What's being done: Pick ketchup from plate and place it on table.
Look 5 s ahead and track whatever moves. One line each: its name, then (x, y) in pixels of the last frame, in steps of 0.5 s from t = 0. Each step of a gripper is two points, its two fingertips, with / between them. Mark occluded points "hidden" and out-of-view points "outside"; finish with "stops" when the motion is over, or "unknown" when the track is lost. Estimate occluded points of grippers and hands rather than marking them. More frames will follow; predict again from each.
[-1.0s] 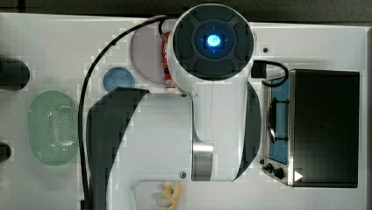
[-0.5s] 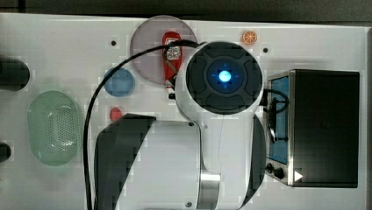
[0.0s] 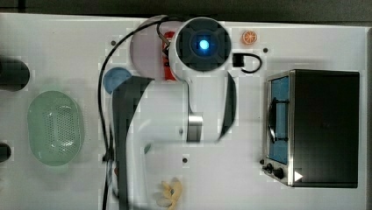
red ketchup bottle: (171, 60) (171, 60) hidden hidden (173, 53) (173, 53) hidden (185, 53) (195, 81) hidden hidden
gripper: (202, 83)/(177, 60) (192, 73)/(167, 62) (187, 69)/(163, 63) (189, 64)/(166, 61) (189, 56)/(166, 53) (185, 55)/(169, 53) (189, 61)/(173, 59) (200, 57)/(178, 54) (209, 85)/(187, 80) (210, 126)/(192, 120) (210, 125)/(187, 117)

